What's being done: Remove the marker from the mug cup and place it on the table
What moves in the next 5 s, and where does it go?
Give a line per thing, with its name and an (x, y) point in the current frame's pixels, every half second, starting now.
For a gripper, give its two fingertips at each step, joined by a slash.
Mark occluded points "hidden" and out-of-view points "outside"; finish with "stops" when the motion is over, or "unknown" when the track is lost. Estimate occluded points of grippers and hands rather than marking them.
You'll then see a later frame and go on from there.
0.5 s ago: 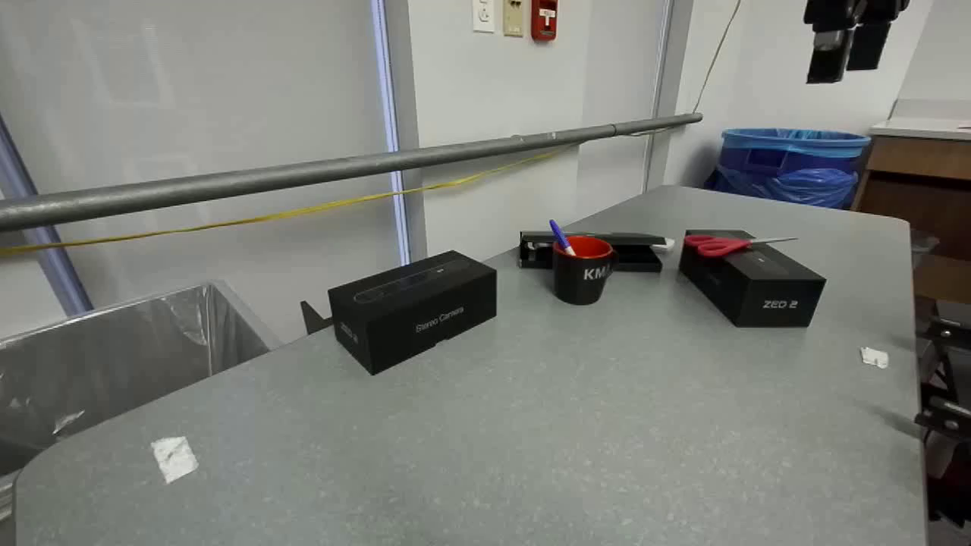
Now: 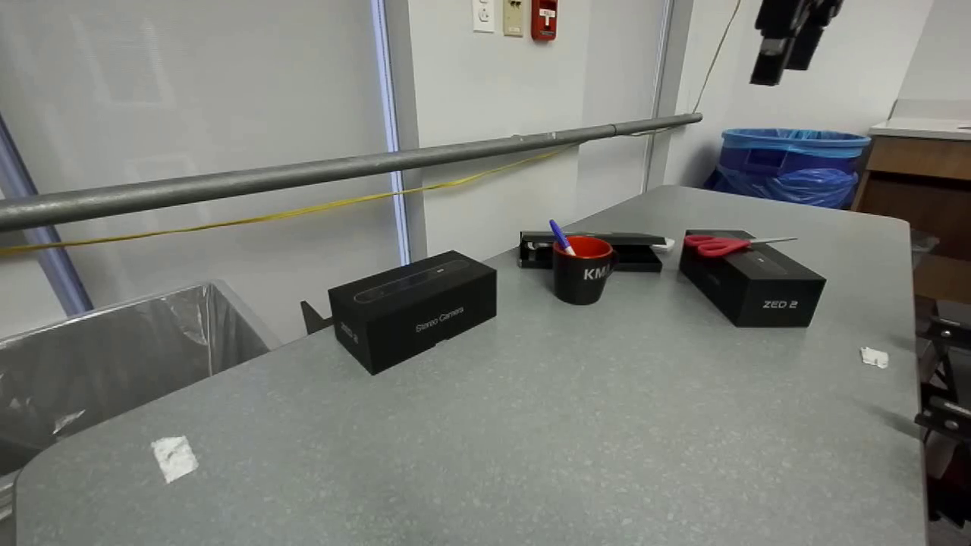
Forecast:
gripper: (797, 63)/(766, 78) (689, 110)/(657, 124) (689, 108)/(657, 122) (637, 150)/(607, 169) (589, 187)/(557, 204) (585, 190)/(553, 207) (584, 205)/(554, 227) (578, 211)/(549, 233) (563, 221)/(541, 237) (549, 226)/(544, 230) (546, 209)/(542, 212)

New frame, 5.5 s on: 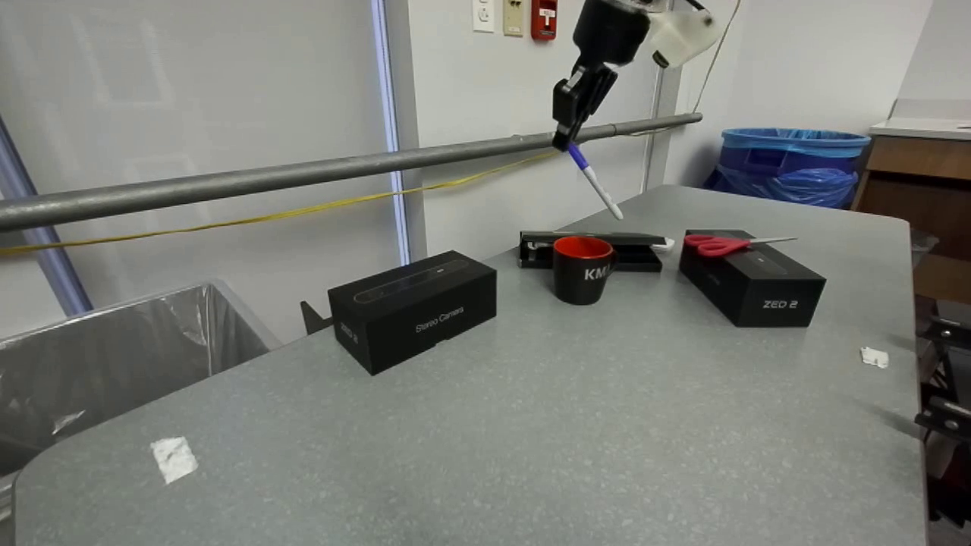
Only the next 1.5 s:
blue-capped marker: (593, 179) (636, 267) (643, 325) (628, 342)
gripper: (562, 144)/(558, 147) (589, 236)/(586, 240) (593, 301)/(592, 306) (583, 289)/(575, 313)

